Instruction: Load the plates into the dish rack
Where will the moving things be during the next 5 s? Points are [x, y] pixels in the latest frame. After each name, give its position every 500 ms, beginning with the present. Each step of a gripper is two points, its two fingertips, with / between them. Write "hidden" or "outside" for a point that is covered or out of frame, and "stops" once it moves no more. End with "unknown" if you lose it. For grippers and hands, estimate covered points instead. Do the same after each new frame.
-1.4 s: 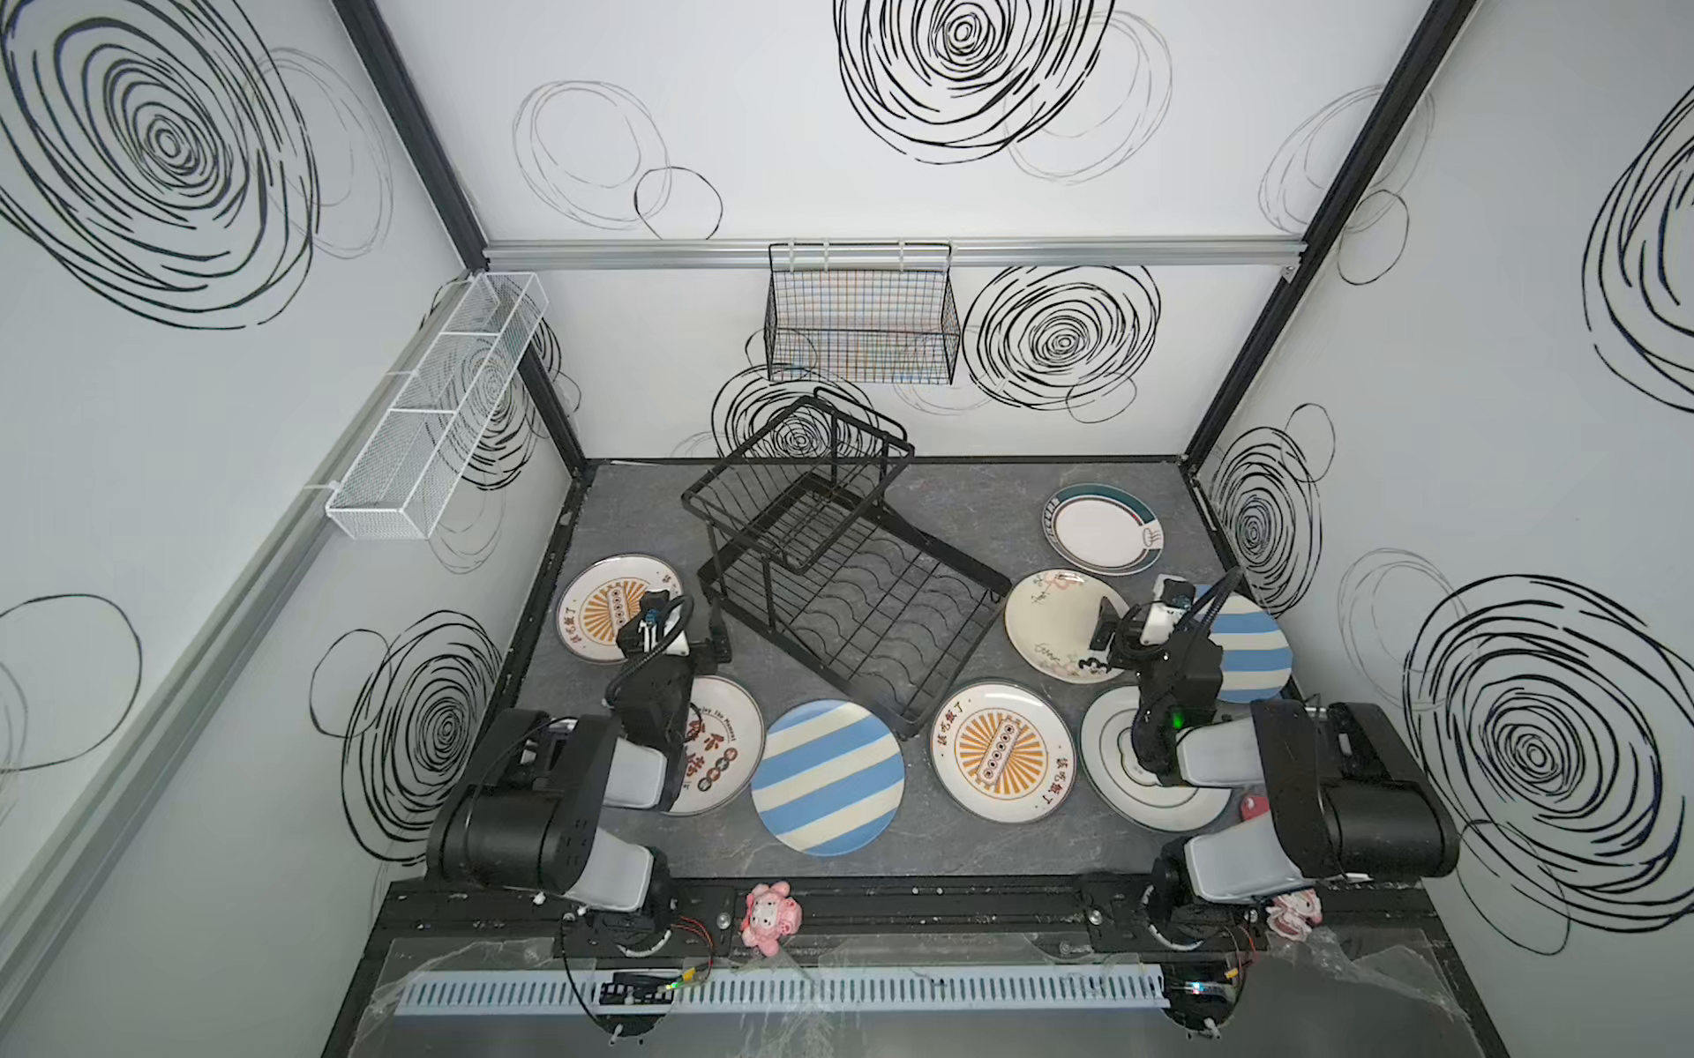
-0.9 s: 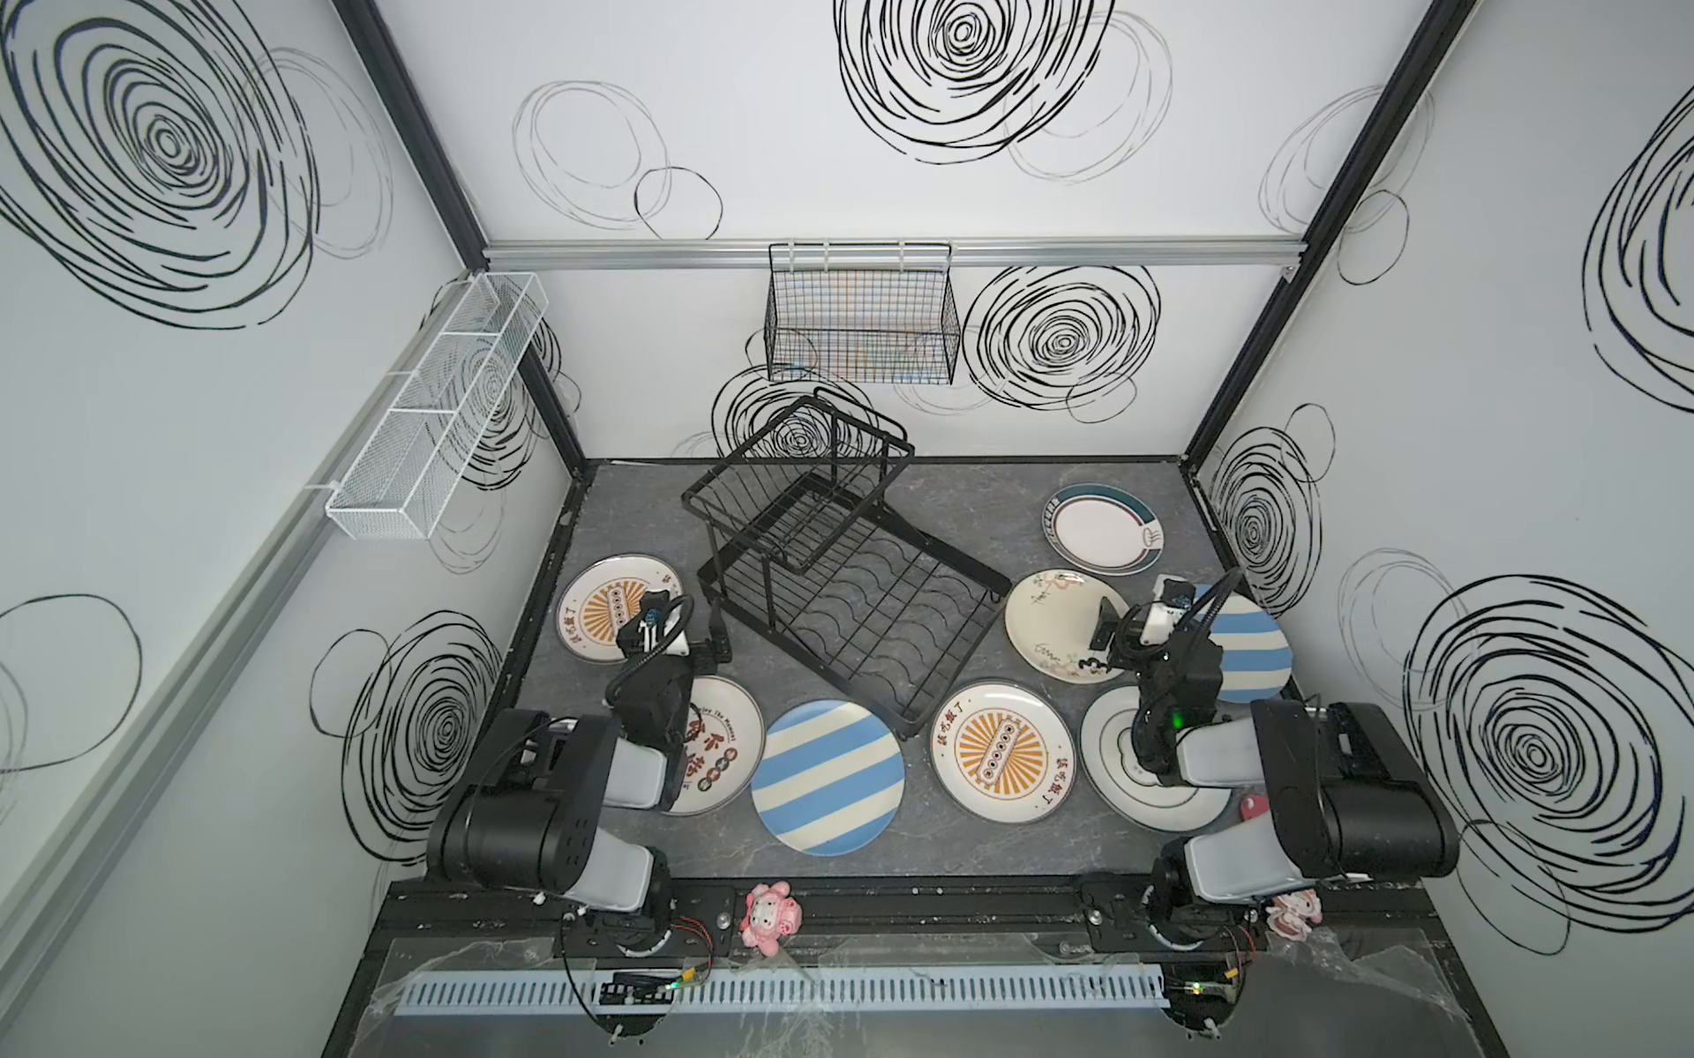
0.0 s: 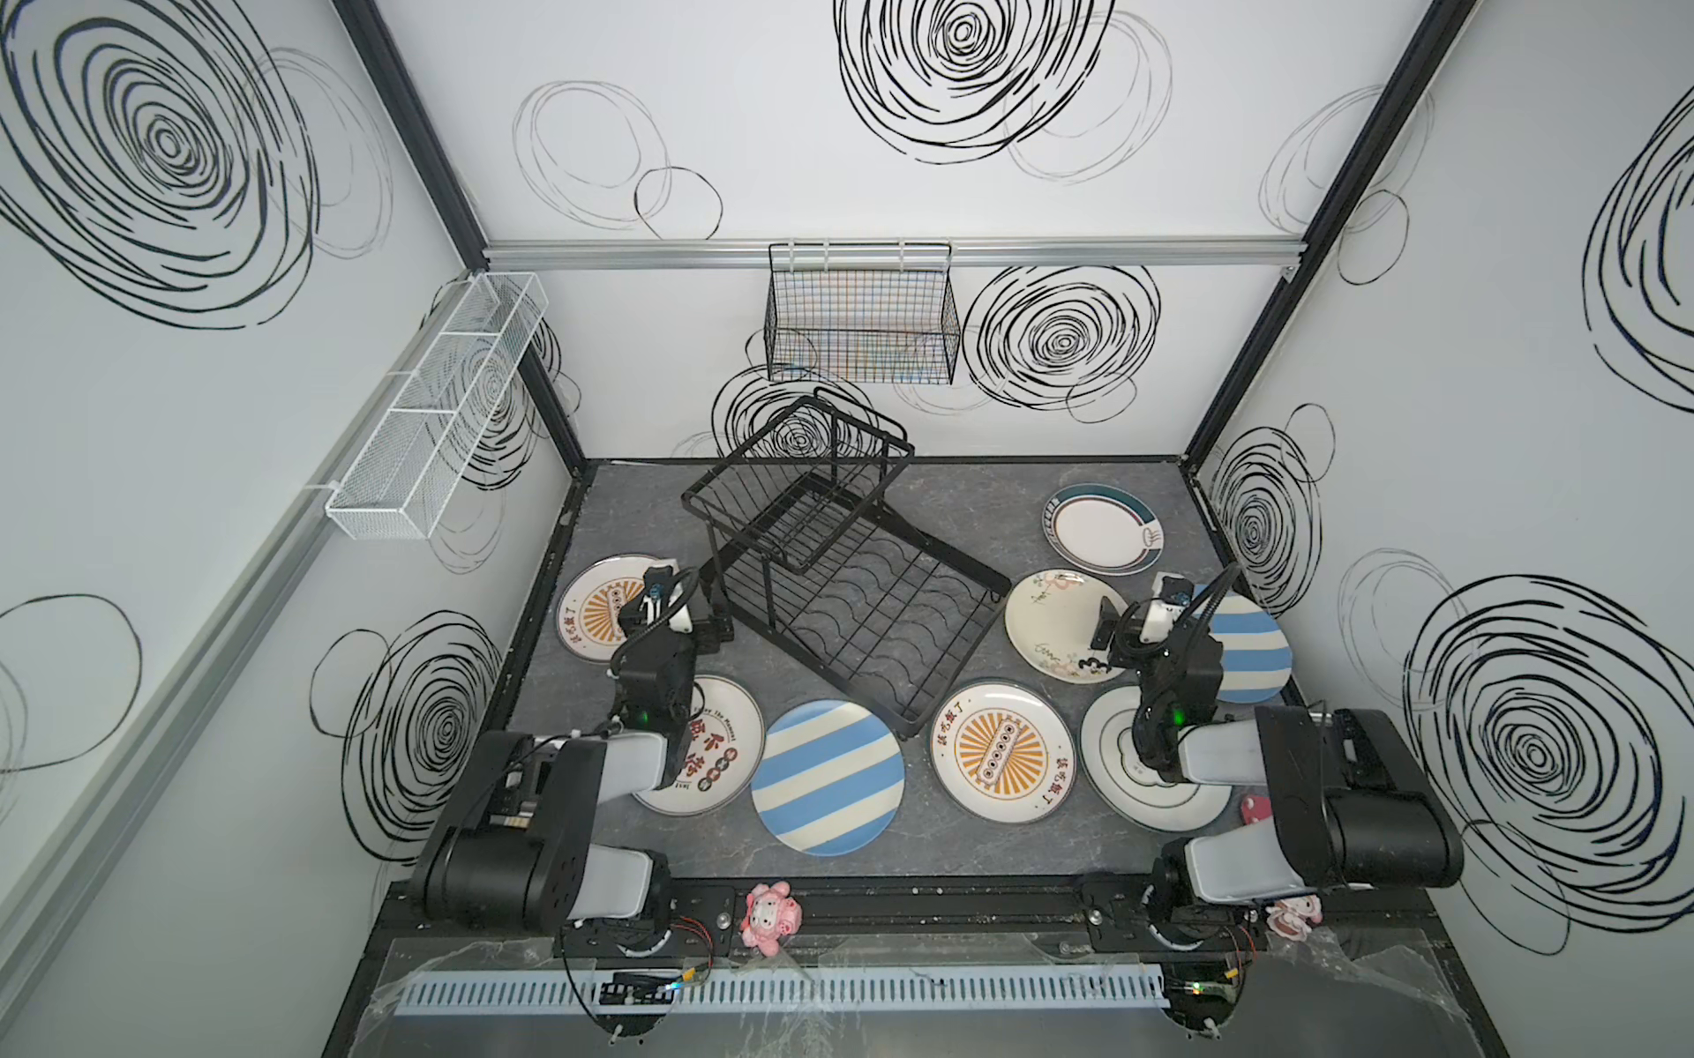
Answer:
robot's left gripper: [652, 587]/[718, 582] [709, 559]/[773, 553] [779, 689]/[838, 695] [853, 742]/[907, 769] [910, 748]/[963, 783] [817, 710]/[878, 719] [765, 746]/[827, 744] stops
robot's right gripper: [1104, 600]/[1170, 608] [1048, 561]/[1099, 564] [977, 709]/[1020, 704] [1017, 752]/[1063, 763] [1034, 766]/[1076, 785] [960, 771]/[991, 775] [890, 818]/[924, 815] [885, 798]/[921, 797] [886, 787]/[922, 787] [872, 788]/[905, 789] [875, 778]/[897, 780]

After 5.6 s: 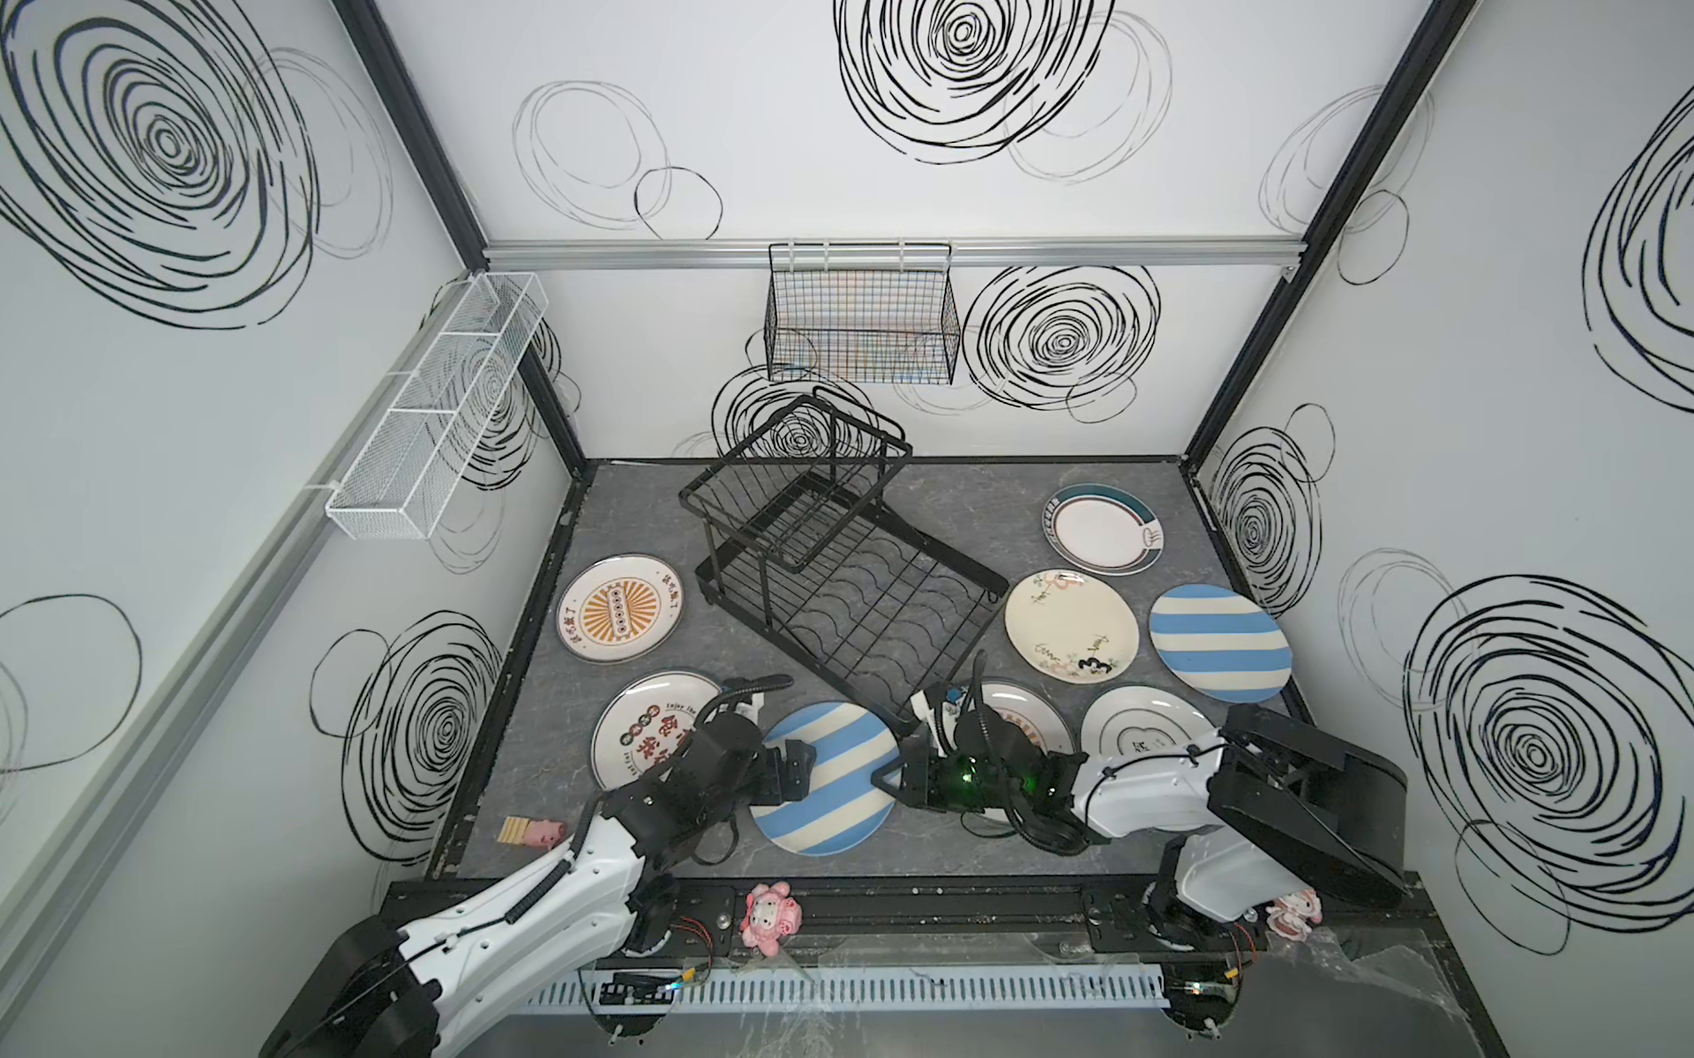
blue and white striped plate: [826, 778] [829, 772] [853, 732] [896, 624] [919, 456] [883, 394] [859, 392] [845, 399] stops
robot's left gripper: [758, 756]/[815, 754] [754, 755]/[812, 753] [747, 684]/[807, 677] [700, 642]/[761, 631] [716, 646]/[773, 639] [718, 658]/[772, 645] [734, 670]/[789, 657] stops
robot's right gripper: [872, 781]/[882, 784] [876, 785]/[878, 785] [892, 731]/[895, 731] [966, 650]/[968, 649] [973, 471]/[976, 470] [930, 410]/[933, 408] [905, 406]/[908, 404] [892, 411]/[895, 409] stops

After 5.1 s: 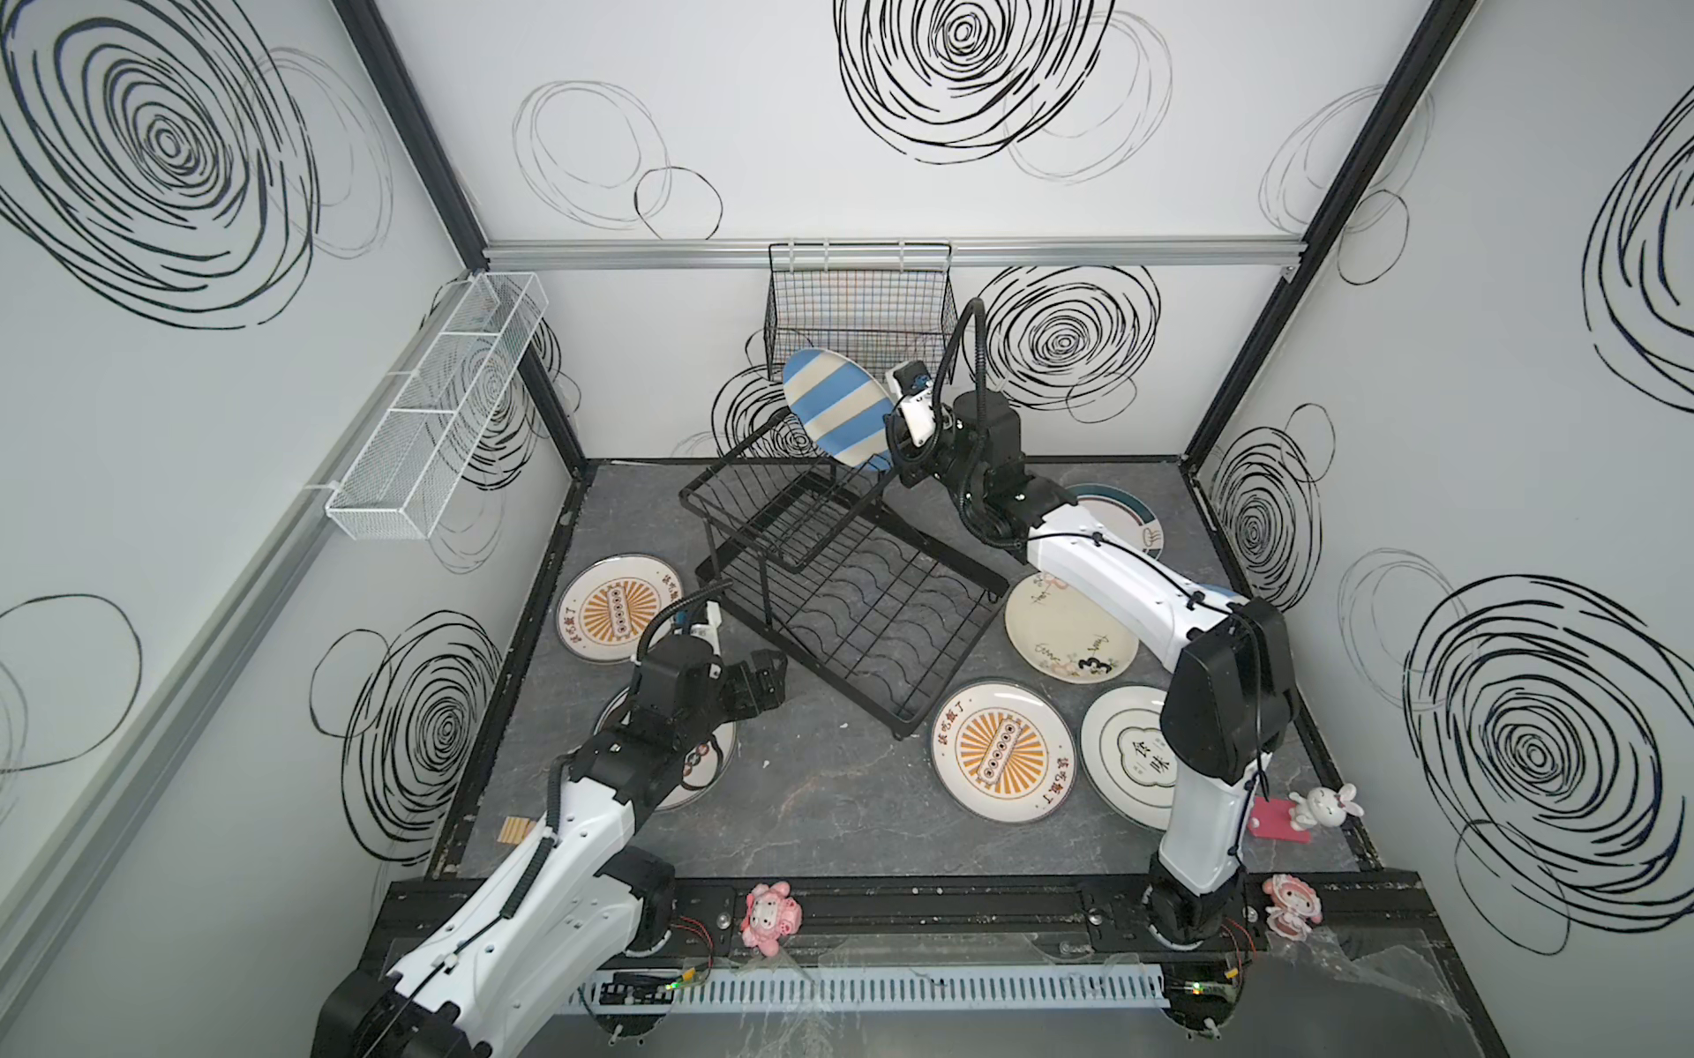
white plate with red characters: [662, 738] [662, 738] [662, 738] [662, 738] [664, 739] [673, 742] [706, 752] [736, 756] stops
robot's left gripper: [726, 671]/[783, 657] [721, 675]/[779, 660] [712, 677]/[772, 660] [711, 717]/[772, 695] [711, 743]/[772, 719] [724, 753]/[785, 731] [770, 751]/[827, 734] [741, 689]/[802, 670] [661, 722]/[722, 691] [669, 729]/[726, 696] [680, 725]/[734, 693]
robot's right gripper: [889, 416]/[898, 410] [885, 410]/[916, 391] [901, 384]/[947, 358] [912, 549]/[949, 513] [905, 697]/[933, 668] [916, 721]/[945, 695] [913, 737]/[943, 712] [870, 783]/[898, 760] [812, 795]/[844, 782] [794, 783]/[827, 775] [789, 762]/[819, 759]

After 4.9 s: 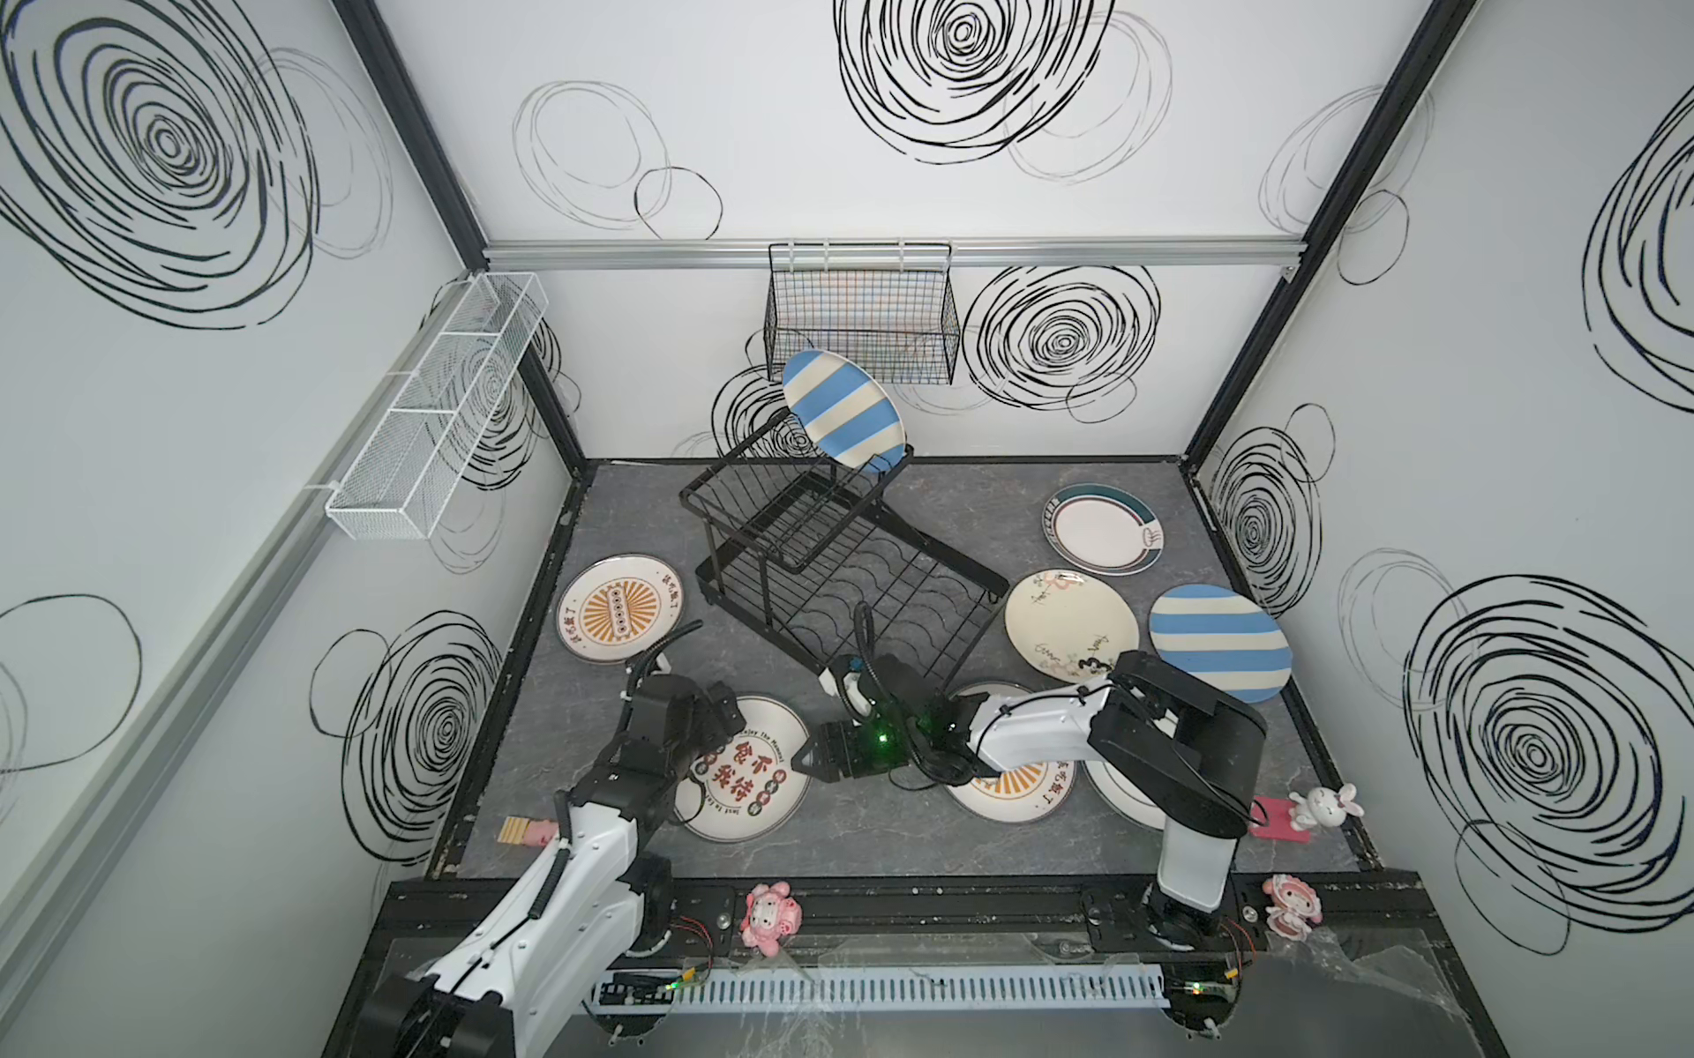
white plate with red characters: [738, 767] [741, 772] [734, 774] [724, 780] [767, 754] [817, 703] [870, 634] [896, 549] [873, 452] [864, 409] [852, 404]
robot's left gripper: [678, 725]/[733, 694] [680, 724]/[734, 692] [678, 725]/[733, 693] [683, 720]/[738, 688] [686, 673]/[744, 647] [672, 639]/[735, 620] stops
robot's right gripper: [793, 765]/[825, 761] [786, 761]/[810, 758] [782, 758]/[796, 756] [781, 748]/[784, 748] [820, 731]/[823, 730] [865, 710]/[868, 709] [946, 656]/[949, 654] [966, 533]/[970, 531] [933, 438]/[938, 436] [923, 390]/[928, 388] [897, 400]/[901, 397]

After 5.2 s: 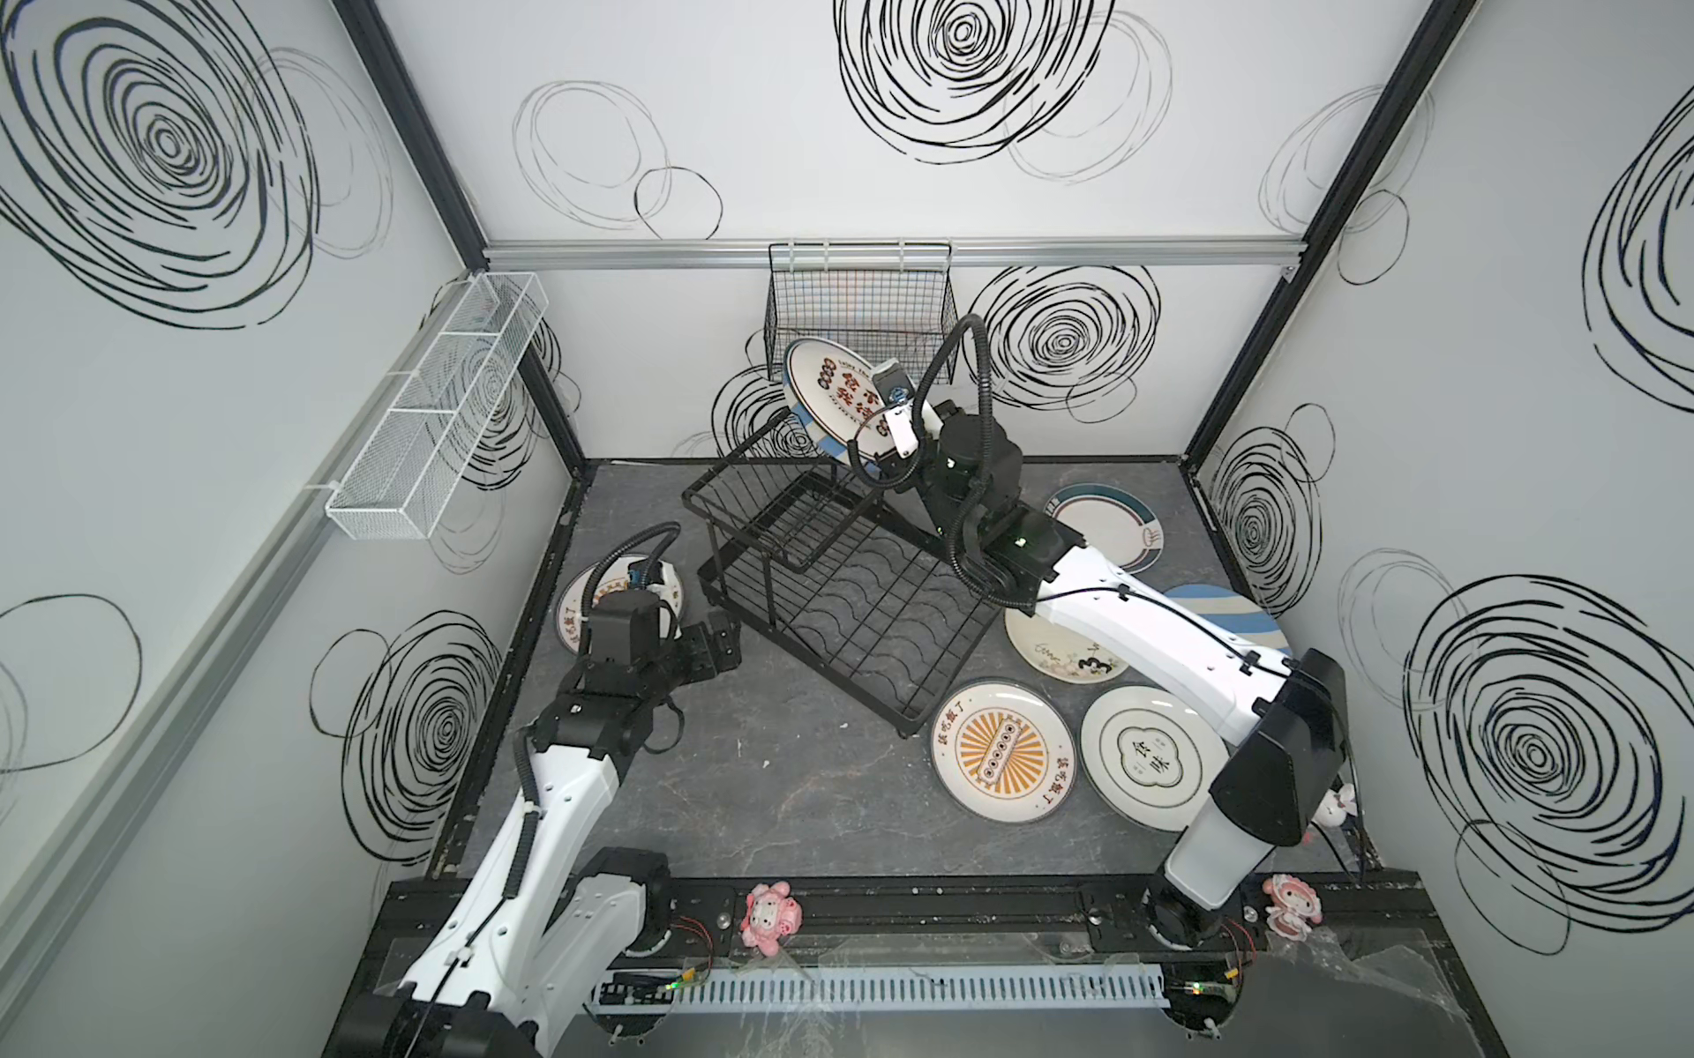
robot's left gripper: [675, 637]/[737, 622] [674, 637]/[737, 622] [674, 637]/[737, 622] [674, 637]/[737, 623] [674, 638]/[737, 623] [674, 638]/[737, 623] [674, 638]/[737, 623] [674, 638]/[737, 623] [674, 638]/[737, 623] [667, 642]/[730, 626] [648, 629]/[710, 602]
robot's right gripper: [898, 398]/[902, 395] [900, 397]/[905, 394] [904, 402]/[909, 400] [894, 408]/[898, 406] [881, 410]/[884, 408] [871, 410]/[875, 408] [863, 405]/[874, 399] [853, 405]/[884, 389] [871, 395]/[916, 374] [936, 481]/[985, 458] [950, 628]/[988, 602]

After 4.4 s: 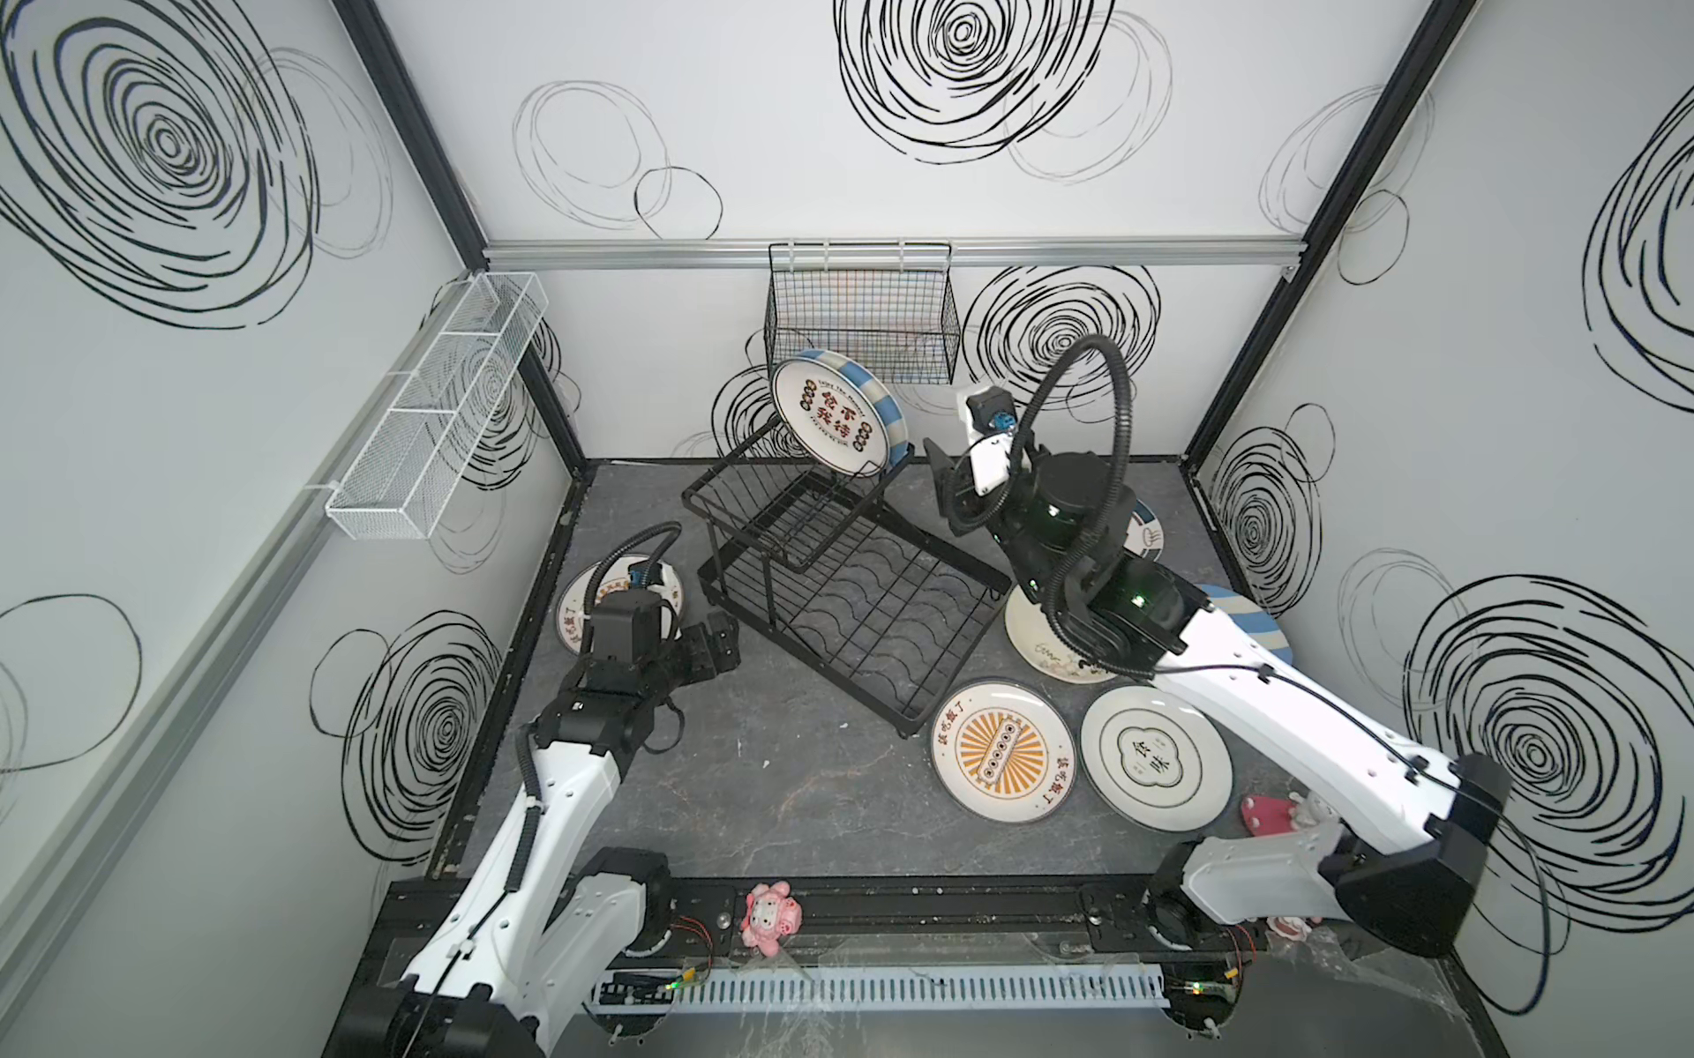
white plate with orange sunburst: [619, 606] [619, 606] [619, 606] [619, 606] [619, 606] [621, 607] [632, 618] [653, 640] [674, 662] [699, 691] [725, 728]
robot's left gripper: [671, 639]/[734, 624] [649, 632]/[713, 607] [629, 630]/[686, 595] [639, 629]/[688, 592] [648, 632]/[695, 595] [651, 634]/[697, 598] [660, 648]/[706, 612] [677, 671]/[723, 635] [700, 703]/[747, 669] [748, 738]/[796, 709] [757, 747]/[815, 723]
robot's right gripper: [925, 443]/[973, 421] [953, 606]/[993, 580] [948, 671]/[978, 644] [941, 694]/[969, 665] [937, 702]/[963, 670] [937, 704]/[963, 672] [937, 707]/[964, 676] [937, 711]/[964, 679] [937, 713]/[964, 681] [944, 703]/[972, 675] [919, 710]/[946, 689]

